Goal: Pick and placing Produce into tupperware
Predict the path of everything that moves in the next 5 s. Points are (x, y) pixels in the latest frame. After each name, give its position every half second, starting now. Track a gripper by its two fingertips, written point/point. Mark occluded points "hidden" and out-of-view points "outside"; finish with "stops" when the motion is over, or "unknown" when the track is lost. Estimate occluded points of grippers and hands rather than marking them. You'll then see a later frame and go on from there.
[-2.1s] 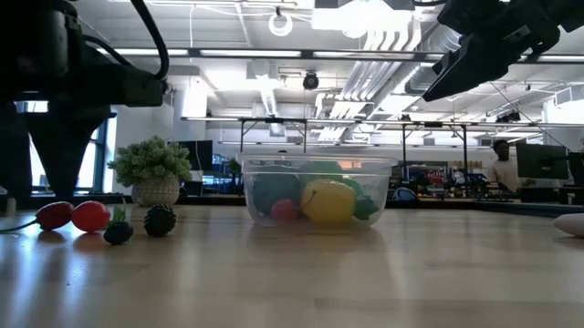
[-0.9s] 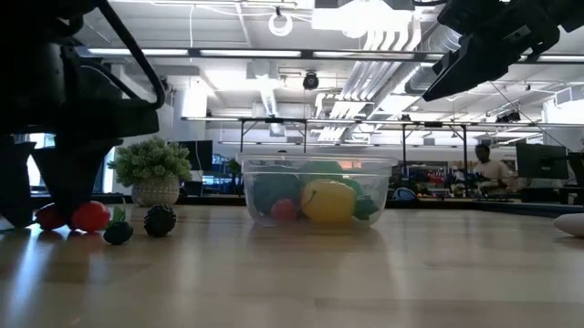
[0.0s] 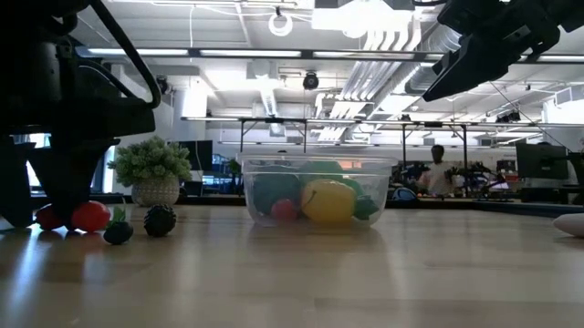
dark red radish with long stem: (53, 216) (41, 216) (38, 216) (51, 200) (140, 106) (207, 125) (273, 144) (288, 165) (287, 176) (291, 190) (291, 191)
robot's left gripper: (35, 209)/(82, 210) (46, 209)/(75, 209) (53, 209)/(71, 209) (62, 199)/(81, 199) (152, 91)/(167, 88) (266, 68)/(278, 62) (294, 136)/(306, 131) (291, 152)/(303, 149) (290, 160)/(304, 157) (285, 152)/(305, 147) (212, 75)/(228, 72)

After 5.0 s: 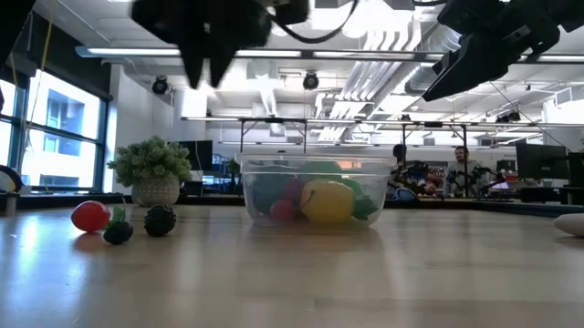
bright red radish with leaves: (93, 216) (93, 216) (93, 216) (93, 216) (93, 216) (89, 216) (88, 216) (96, 211) (120, 182) (174, 121) (243, 75)
robot's left gripper: (202, 71)/(218, 69) (119, 54)/(147, 57) (75, 138)/(121, 141) (76, 185)/(125, 185) (71, 200)/(122, 199) (77, 206)/(113, 206) (83, 205)/(110, 206) (90, 203)/(117, 203) (109, 180)/(134, 178) (163, 113)/(183, 107) (241, 65)/(257, 58)

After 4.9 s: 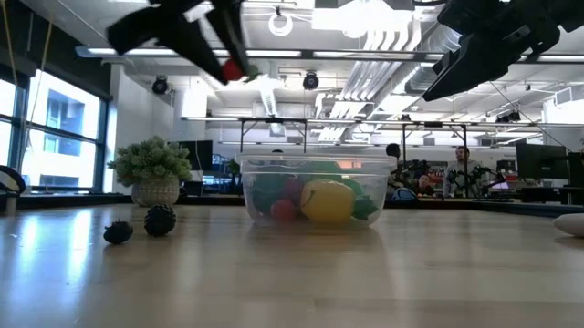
bright red radish with leaves: (236, 70) (286, 108) (285, 133) (279, 149) (281, 164) (275, 185) (267, 207) stops
robot's left gripper: (229, 65)/(245, 58) (284, 98)/(297, 91) (286, 127)/(299, 123) (282, 140)/(296, 136) (280, 153)/(295, 149) (276, 154)/(297, 149) (265, 104)/(281, 96) (139, 75)/(161, 73) (149, 147)/(184, 144) (144, 163)/(200, 158) (145, 188)/(200, 186)

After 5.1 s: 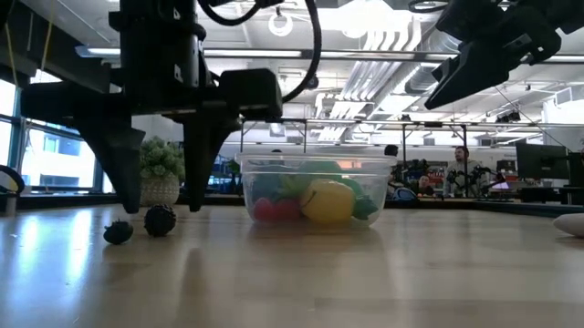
bumpy blackberry: (160, 220) (160, 220) (157, 220) (162, 202) (166, 183) (193, 157) (252, 119) (286, 105) (283, 128) (280, 151) (279, 164)
robot's left gripper: (144, 189)/(199, 187) (145, 207)/(200, 207) (145, 209)/(181, 210) (150, 210)/(174, 210) (149, 208)/(174, 209) (196, 115)/(217, 114) (272, 39)/(288, 33) (286, 117)/(302, 114) (278, 141)/(295, 139) (274, 146)/(291, 145) (275, 149)/(291, 149)

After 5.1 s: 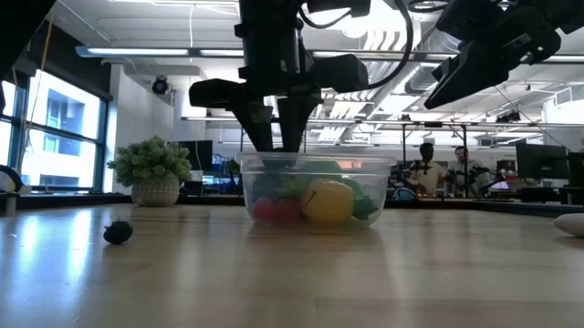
bumpy blackberry: (279, 165) (278, 167) (271, 187) stops
robot's left gripper: (274, 150)/(291, 149) (274, 150)/(292, 149) (261, 140)/(292, 138) (192, 62)/(217, 62) (124, 51)/(149, 51) (97, 61)/(119, 41) (53, 40)/(54, 32) (8, 48)/outside (19, 46)/(4, 31) (109, 98)/(88, 81) (128, 129)/(100, 124)

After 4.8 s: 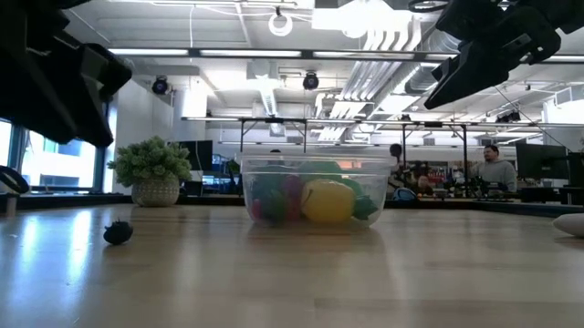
dark blueberry: (118, 232) (118, 232) (118, 232) (118, 232) (118, 232) (116, 232) (115, 232) (199, 159) (282, 86) (308, 92) (284, 127)
robot's left gripper: (120, 118)/(93, 109) (152, 161)/(130, 162) (143, 198)/(113, 202) (157, 196)/(130, 201) (154, 210)/(126, 217) (149, 212)/(127, 218) (142, 215)/(129, 218) (194, 154)/(187, 154) outside (319, 83)/(320, 81) (288, 128)/(287, 126)

